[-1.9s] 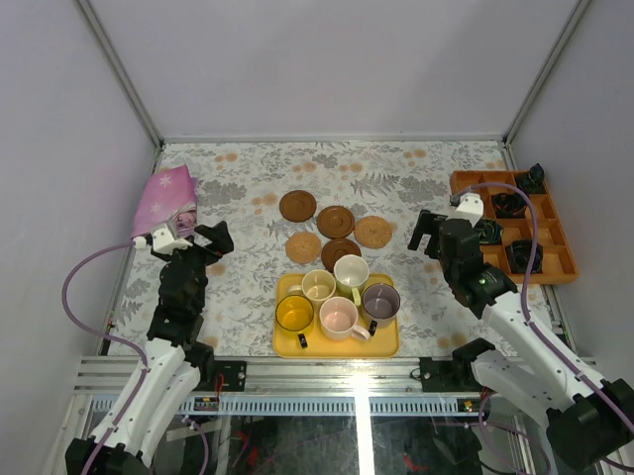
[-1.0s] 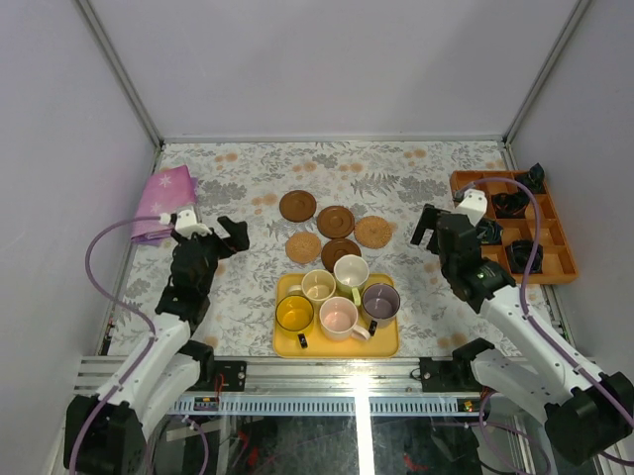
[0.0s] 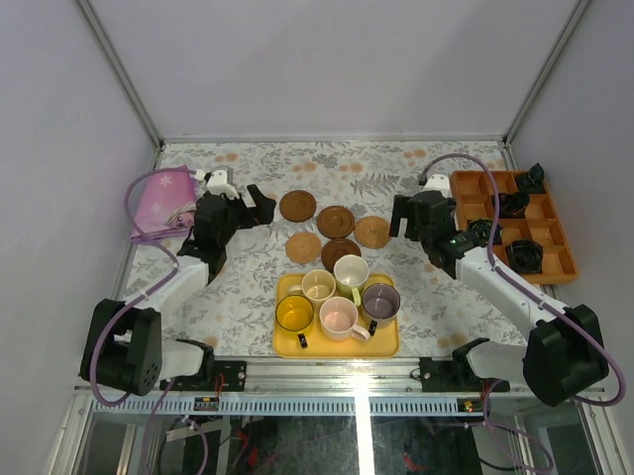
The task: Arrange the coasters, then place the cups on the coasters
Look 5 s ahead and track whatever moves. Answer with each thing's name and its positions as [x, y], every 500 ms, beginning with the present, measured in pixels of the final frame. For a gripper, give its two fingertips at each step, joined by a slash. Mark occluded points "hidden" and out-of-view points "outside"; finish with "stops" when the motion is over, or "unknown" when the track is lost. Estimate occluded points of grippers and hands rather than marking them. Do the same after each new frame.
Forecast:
light woven coaster: [303, 246] [303, 246] [303, 246] [303, 246] [290, 235] [269, 217] [258, 207] stops
light woven coaster: [372, 232] [372, 232] [372, 232] [372, 232] [376, 224] [384, 203] stops
dark wooden coaster: [335, 222] [335, 222] [335, 222] [335, 222] [335, 222] [335, 222] [335, 222] [335, 222] [335, 222] [333, 213] [334, 198]
dark wooden coaster: [341, 255] [341, 255] [341, 255] [341, 255] [341, 255] [341, 255] [341, 255] [341, 255] [341, 255] [336, 247] [342, 229]
robot's left gripper: [244, 203]/[273, 199] [240, 206]/[270, 200] [275, 226]/[276, 226] [308, 243]/[308, 243] [302, 233]/[302, 233] [269, 214]/[270, 214] [255, 205]/[266, 197] [263, 195]/[279, 185] [271, 202]/[286, 193] [271, 204]/[286, 194] [270, 212]/[287, 203]
robot's right gripper: [396, 221]/[430, 223] [403, 216]/[416, 216] [396, 219]/[396, 219] [377, 234]/[377, 234] [374, 234]/[374, 234] [388, 209]/[388, 209] [384, 207]/[384, 207] [349, 228]/[349, 228] [345, 256]/[345, 256] [333, 244]/[333, 244] [345, 218]/[345, 218]

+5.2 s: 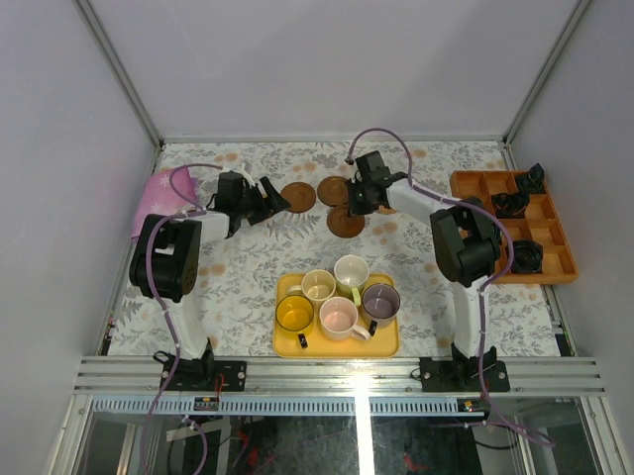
dark wooden coaster: [346, 221] [346, 221] [350, 222] [381, 226] [414, 222] [438, 215] [437, 212] [437, 214] [429, 206] [422, 199] [420, 198]
robot's left gripper: [271, 212]/[287, 202] [272, 213]/[288, 204] [270, 213]/[286, 204] [265, 214]/[282, 205] [258, 211]/[276, 201] [255, 207]/[272, 196] [256, 205]/[273, 195] [256, 205]/[273, 195] [254, 201]/[271, 190] [249, 193]/[265, 181] [253, 179]/[267, 168]
robot's right gripper: [349, 215]/[349, 215] [337, 215]/[337, 215] [350, 227]/[350, 227] [399, 225]/[399, 225] [437, 222]/[437, 222] [440, 200]/[440, 200] [435, 209]/[435, 209] [436, 213]/[436, 213] [425, 200]/[425, 200] [418, 195]/[418, 195] [401, 168]/[401, 168]

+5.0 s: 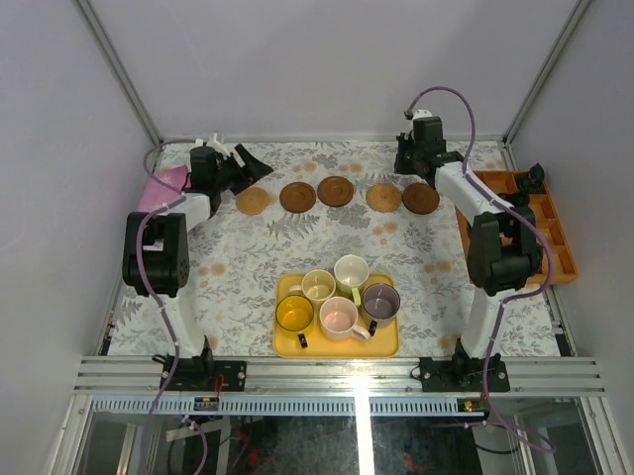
robot's left gripper: [254, 178]/[268, 167] [290, 185]/[292, 184] [298, 191]/[299, 190] [299, 198]/[301, 197] [294, 198]/[296, 197] [291, 199]/[293, 198] [287, 201]/[289, 200] [289, 193]/[291, 192] [293, 189]/[293, 189] [296, 190]/[296, 190] [289, 197]/[289, 197]
robot's right gripper: [397, 166]/[397, 166] [355, 178]/[355, 178] [340, 188]/[340, 188] [332, 198]/[332, 198] [334, 202]/[334, 202] [336, 201]/[336, 201] [338, 200]/[338, 200] [340, 187]/[340, 187] [357, 189]/[357, 189] [361, 191]/[361, 191] [363, 193]/[363, 193]

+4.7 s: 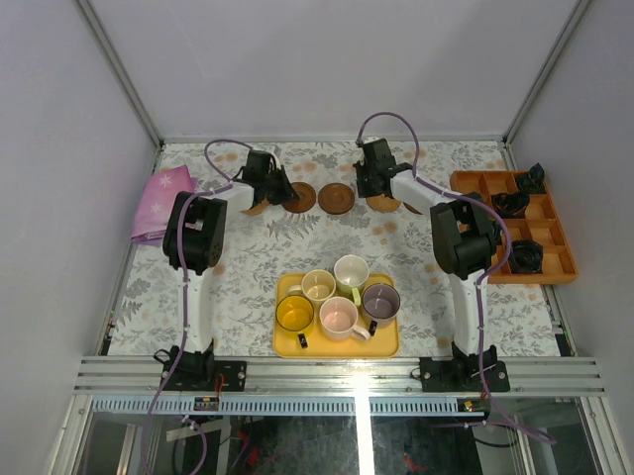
robot's left gripper: [293, 196]/[293, 195] [286, 198]/[286, 198] [288, 199]/[293, 196] [254, 172]/[267, 166] [242, 201]/[258, 192] [241, 206]/[258, 198] [241, 209]/[257, 200] [238, 200]/[254, 190] [234, 196]/[250, 186] stops
robot's right gripper: [362, 192]/[362, 192] [362, 194]/[362, 194] [374, 190]/[374, 190] [397, 194]/[397, 194] [393, 198]/[393, 198] [389, 195]/[389, 195] [384, 197]/[384, 197] [378, 185]/[378, 185] [377, 191]/[377, 191] [379, 193]/[379, 193] [378, 186]/[378, 186]

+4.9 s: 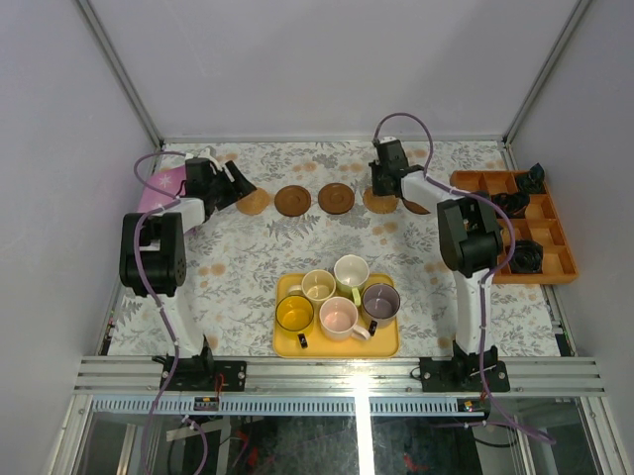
robot's left gripper: [234, 196]/[250, 186] [231, 188]/[247, 179] [222, 192]/[241, 184] [225, 199]/[247, 193] [232, 217]/[255, 213] [241, 226]/[264, 223] [247, 232]/[270, 229] [247, 233]/[270, 230] [245, 232]/[268, 229] [245, 236]/[268, 233] [245, 238]/[268, 234]
robot's right gripper: [378, 190]/[378, 190] [384, 171]/[386, 171] [395, 153]/[412, 154] [407, 174]/[418, 175] [401, 239]/[419, 240] [392, 270]/[411, 268] [383, 293]/[408, 290] [376, 304]/[405, 300] [366, 321]/[394, 312] [371, 325]/[395, 318] [384, 319]/[388, 317]

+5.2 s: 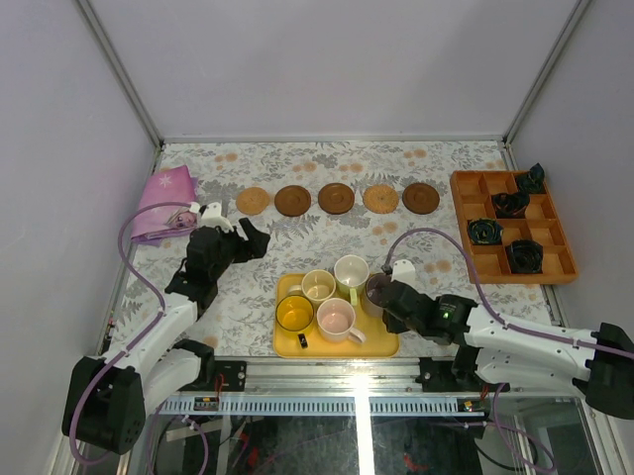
purple mug with black handle: [380, 295] [390, 275] [412, 233] [432, 193] [435, 176] [427, 185] stops
robot's right gripper: [384, 318]/[388, 317] [393, 302]/[398, 300] [414, 249]/[419, 248] [429, 211]/[434, 210] [433, 193]/[437, 194] [426, 202]/[430, 202] [424, 204]/[429, 204] [421, 202]/[431, 202] [418, 196]/[439, 197] [383, 222]/[412, 220] [360, 279]/[387, 273]

